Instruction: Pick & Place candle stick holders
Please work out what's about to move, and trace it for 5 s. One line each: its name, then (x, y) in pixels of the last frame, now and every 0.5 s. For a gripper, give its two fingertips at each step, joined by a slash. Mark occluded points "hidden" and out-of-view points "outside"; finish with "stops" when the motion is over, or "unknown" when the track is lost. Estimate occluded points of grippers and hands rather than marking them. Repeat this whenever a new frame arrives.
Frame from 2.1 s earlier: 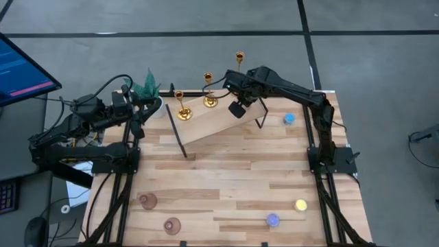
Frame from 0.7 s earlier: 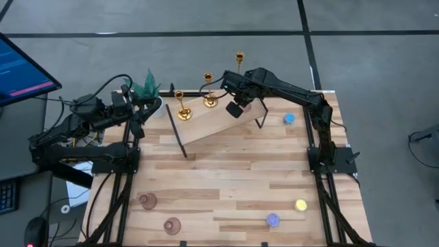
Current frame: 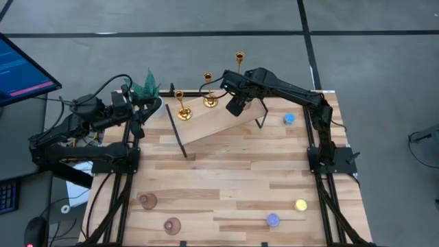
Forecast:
robot's left gripper: (158, 98)/(161, 106) (158, 98)/(161, 106) (165, 115)/(166, 123) (161, 149)/(164, 154) (142, 168)/(145, 173) (135, 185)/(138, 192) (139, 193)/(142, 201) (137, 191)/(140, 199) (138, 190)/(142, 199) (140, 196)/(143, 203) (142, 198)/(143, 200)
robot's right gripper: (239, 99)/(246, 90) (237, 94)/(245, 85) (245, 104)/(253, 93) (244, 133)/(251, 120) (247, 161)/(256, 148) (251, 165)/(259, 153) stops

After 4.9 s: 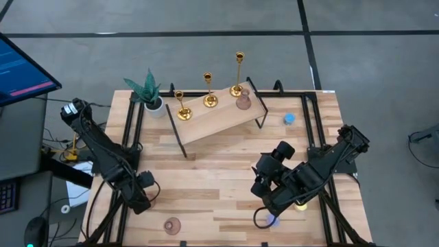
pink glass candlestick holder: (148, 201) hidden hidden (181, 169) (197, 128) (203, 124) (206, 121) (206, 119) (206, 117) (209, 119) (213, 123)
robot's left gripper: (142, 199)/(142, 200) (148, 193)/(149, 194) (156, 188)/(157, 188) (171, 170)/(171, 170) (186, 123)/(187, 124) (198, 122)/(199, 123) (198, 116)/(199, 116) (199, 116)/(200, 116) (198, 113)/(199, 113) (199, 117)/(199, 117) (198, 124)/(199, 125)
robot's right gripper: (253, 166)/(261, 154) (253, 166)/(260, 153) (251, 162)/(259, 149) (252, 155)/(259, 142) (255, 146)/(262, 133) (254, 143)/(261, 130) stops

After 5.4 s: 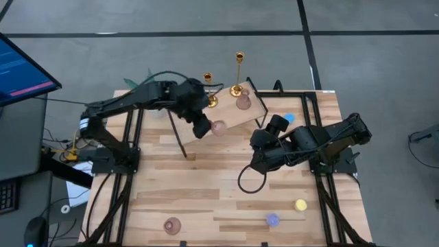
pink glass candlestick holder: (216, 126) (215, 118) (215, 117) (215, 117) (215, 117) (215, 117) (214, 118) stops
robot's left gripper: (208, 123)/(209, 124) (211, 118)/(211, 119) (210, 115)/(210, 116) (209, 113)/(209, 114) (209, 113)/(209, 114) (209, 111)/(210, 113) (210, 110)/(211, 112) (211, 109)/(212, 112) (203, 102)/(204, 107) (180, 113)/(180, 113) (154, 110)/(154, 110)
robot's right gripper: (252, 145)/(259, 132) (252, 145)/(259, 132) (252, 146)/(258, 133) (252, 147)/(258, 134) (251, 147)/(257, 134) (251, 147)/(257, 134) (251, 147)/(257, 134) (251, 147)/(257, 134) (245, 148)/(252, 135) (208, 147)/(208, 146) (209, 136)/(209, 136)

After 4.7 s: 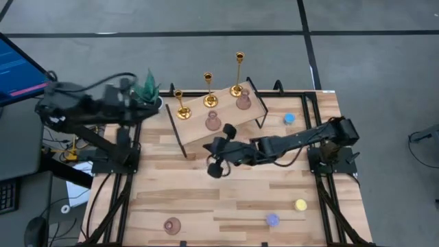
pink glass candlestick holder: (213, 121) (213, 121) (213, 118) (213, 115) (213, 114) stops
robot's left gripper: (159, 109)/(159, 109) (157, 113)/(157, 113) (156, 113)/(156, 113) (156, 113)/(156, 113) (157, 113)/(157, 114) (158, 114)/(158, 115) (158, 114)/(158, 115) (158, 114)/(158, 115) (162, 125)/(162, 126) (170, 179)/(168, 191) (165, 189)/(168, 201)
robot's right gripper: (203, 145)/(204, 145) (209, 133)/(209, 133) (212, 126)/(212, 126) (214, 119)/(214, 119) (217, 119)/(217, 119) (205, 120)/(205, 120) (211, 117)/(211, 117) (216, 117)/(216, 117) (224, 120)/(224, 120) (243, 132)/(243, 132) (242, 141)/(242, 141)

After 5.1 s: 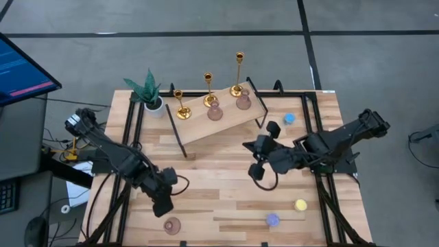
pink glass candlestick holder: (172, 226) (172, 226) (172, 226) (172, 226) (172, 226) (172, 226) hidden (184, 181) (193, 137) (188, 130) (186, 128)
robot's left gripper: (164, 192)/(168, 204) (163, 207)/(168, 217) (160, 218)/(164, 227) (160, 220)/(163, 229) (162, 220)/(166, 229) (165, 225)/(167, 230) (172, 209)/(172, 210) (176, 184)/(177, 185) (178, 130)/(178, 131) (179, 128)/(180, 129) (180, 123)/(181, 124)
robot's right gripper: (243, 143)/(243, 143) (246, 158)/(246, 158) (248, 165)/(248, 165) (248, 167)/(248, 167) (248, 168)/(248, 168) (249, 168)/(249, 168) (250, 169)/(250, 169) (251, 168)/(251, 168) (250, 165)/(250, 165) (249, 161)/(249, 161) (249, 161)/(249, 161)

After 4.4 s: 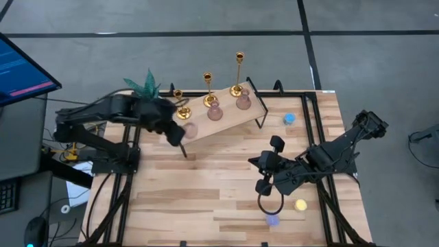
robot's left gripper: (178, 127)/(179, 128) (180, 124)/(181, 125) (180, 123)/(181, 124) (180, 122)/(181, 123) (180, 122)/(181, 123) (180, 121)/(182, 123) (183, 118)/(186, 121) (176, 121)/(177, 123) (185, 148)/(185, 148) (192, 143)/(192, 143) (193, 133)/(193, 133)

